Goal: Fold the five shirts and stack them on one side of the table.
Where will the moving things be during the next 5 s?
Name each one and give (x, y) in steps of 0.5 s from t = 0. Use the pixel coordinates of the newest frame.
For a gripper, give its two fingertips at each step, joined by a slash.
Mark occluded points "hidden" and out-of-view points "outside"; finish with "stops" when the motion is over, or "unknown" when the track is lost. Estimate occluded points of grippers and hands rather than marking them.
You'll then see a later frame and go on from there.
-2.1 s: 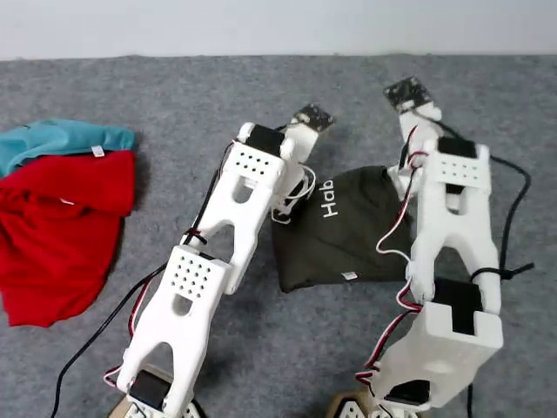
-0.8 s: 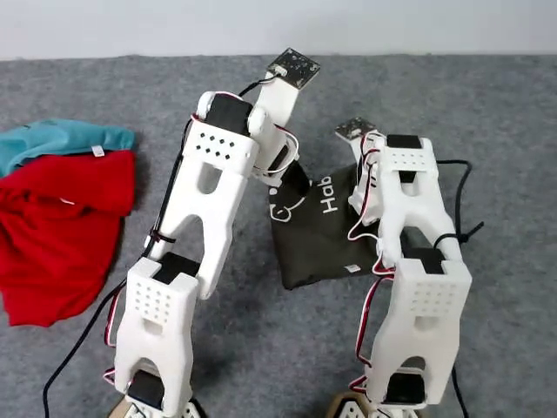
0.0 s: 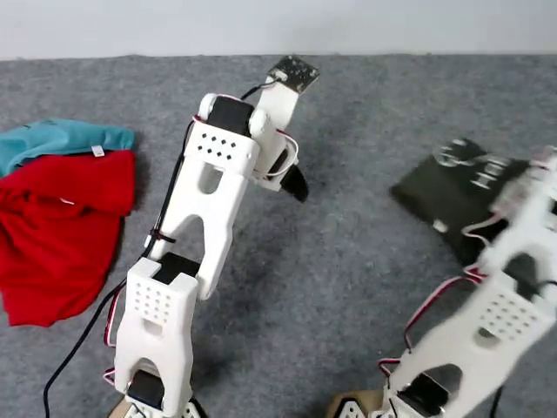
dark green shirt with white print: (466, 203) (507, 248) stops
red shirt: (59, 233) (59, 233) (59, 233) (59, 233) (59, 233) (60, 233) (60, 232) (61, 232) (96, 221) (139, 207) (202, 225)
left gripper: (305, 199)/(301, 202) (301, 217)/(297, 219) (297, 191)/(292, 195) (174, 160)/(172, 169) (109, 239)/(107, 247) (92, 263)/(89, 270) (82, 266)/(78, 273) (72, 269)/(67, 276) (104, 251)/(98, 256) (146, 228)/(141, 232) (265, 242)/(261, 247)
right gripper: (505, 213)/(511, 212) (535, 268)/(541, 266) outside (518, 235)/(535, 231) (445, 230)/(464, 213) (368, 236)/(385, 218) (296, 246)/(309, 230) (223, 256)/(233, 241) (257, 240)/(269, 228) (318, 218)/(332, 207) (361, 221)/(374, 209)

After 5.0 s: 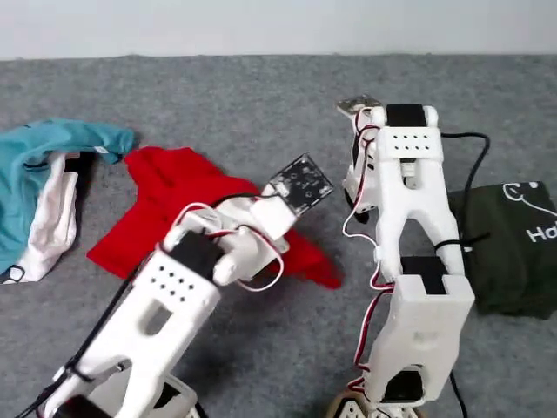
red shirt: (202, 225) (225, 238) (237, 244) (237, 244) (237, 244) (237, 244) (241, 242) (263, 235) (295, 233) (308, 234) (310, 234)
left gripper: (265, 242)/(261, 247) (303, 255)/(298, 261) (265, 207)/(239, 233) (57, 228)/(39, 244) (41, 289)/(28, 304) (56, 314)/(44, 328) (69, 324)/(55, 338) (73, 327)/(59, 342) stops
right gripper: (361, 221)/(374, 209) (374, 218)/(387, 207) (361, 213)/(377, 204) (207, 259)/(218, 242) (152, 299)/(158, 281) (148, 304)/(153, 294) (171, 288)/(175, 283) (258, 238)/(264, 233) (365, 230)/(371, 225) (392, 233)/(405, 226) (350, 277)/(365, 264)

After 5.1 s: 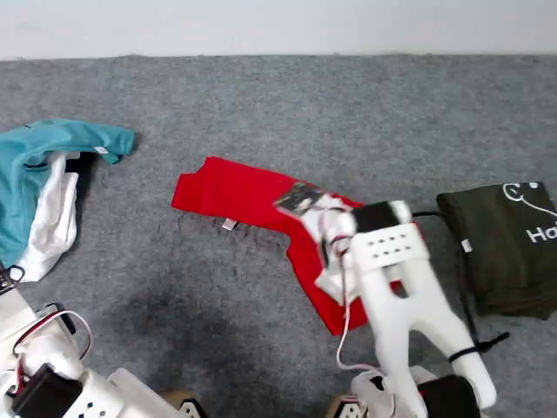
red shirt: (310, 234) (310, 234) (310, 234) (310, 234) (310, 234) (310, 234) (310, 234) (310, 234) (315, 228) (322, 220) (304, 229)
left gripper: (73, 327)/(59, 342) (73, 327)/(59, 342) (76, 326)/(61, 341) (149, 271)/(114, 286) (177, 244)/(145, 255) (196, 224)/(172, 230) (215, 203)/(198, 205) (216, 184)/(206, 187) (177, 157)/(164, 157) (133, 129)/(115, 124) (123, 121)/(102, 114)
right gripper: (335, 292)/(350, 277) (334, 289)/(348, 275) (365, 271)/(384, 257) (387, 256)/(410, 241) (390, 255)/(410, 243) (391, 256)/(406, 247) (392, 257)/(403, 250) (392, 250)/(401, 245) (442, 212)/(451, 206) (501, 169)/(510, 163) (489, 143)/(499, 136)

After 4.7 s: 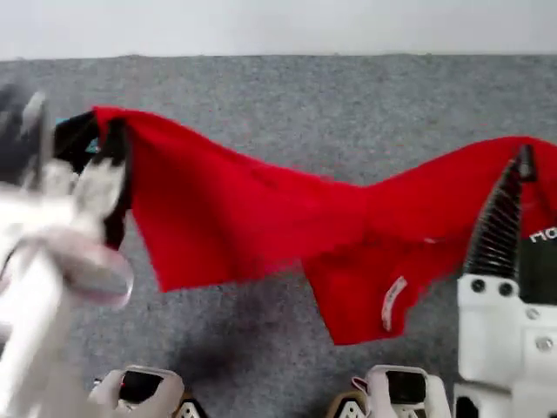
red shirt: (324, 218) (294, 234) (269, 242) (274, 199) (273, 213) (272, 227) (276, 239) (278, 245) (278, 246) (278, 249) (279, 252)
left gripper: (118, 120)/(98, 113) (125, 121)/(104, 114) (135, 117)/(114, 110) (165, 80)/(155, 77) (172, 114)/(163, 114) (152, 147)/(142, 150) (152, 190)/(139, 194) (151, 213)/(135, 214) (151, 229)/(133, 227) (141, 242)/(122, 239) (133, 245)/(114, 242)
right gripper: (520, 155)/(530, 148) (473, 137)/(484, 130) (424, 114)/(435, 108) (360, 57)/(369, 52) (349, 112)/(358, 107) (355, 170)/(367, 161) (362, 246)/(377, 232) (358, 313)/(373, 299) (351, 327)/(367, 313) (364, 292)/(381, 279) (377, 249)/(395, 236)

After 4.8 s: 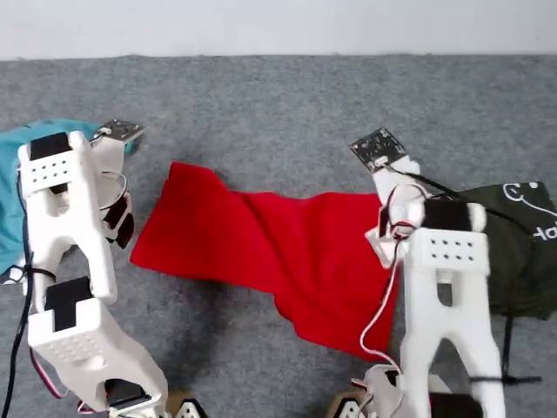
red shirt: (278, 253) (279, 252) (286, 250) (311, 242) (306, 241) (302, 240) (300, 239) (297, 238) (296, 238) (295, 236) (292, 230)
left gripper: (124, 246)/(106, 244) (145, 242)/(127, 239) (162, 239)/(144, 235) (163, 240)/(144, 236) (165, 243)/(148, 240) (167, 247)/(151, 245) (165, 246)/(149, 244) (161, 226)/(143, 225) (159, 226)/(140, 223) stops
right gripper: (383, 254)/(403, 239) (368, 241)/(384, 231) (368, 230)/(380, 224) (412, 229)/(424, 225) (403, 240)/(418, 233) (393, 252)/(412, 242) (351, 305)/(366, 292) (347, 346)/(358, 331) (350, 349)/(357, 339) (355, 333)/(361, 327) (355, 300)/(361, 294)

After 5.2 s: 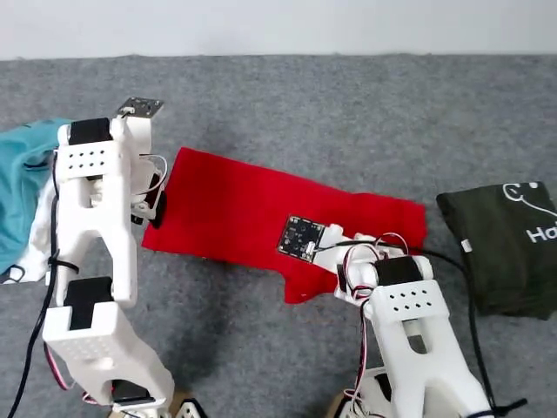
left gripper: (158, 228)/(138, 225) (160, 235)/(140, 231) (162, 238)/(142, 234) (203, 244)/(183, 237) (264, 249)/(245, 241) (295, 248)/(277, 239) (301, 243)/(283, 235) (299, 233)/(283, 226) (298, 223)/(282, 218) (308, 217)/(292, 213) (317, 212)/(300, 209)
right gripper: (353, 284)/(359, 278) (346, 262)/(353, 253) (353, 255)/(364, 243) (366, 250)/(381, 239) (376, 244)/(392, 233) (399, 239)/(416, 229) (427, 234)/(446, 225) (430, 237)/(449, 227) (433, 239)/(451, 229) (431, 243)/(449, 232) (430, 246)/(448, 235)

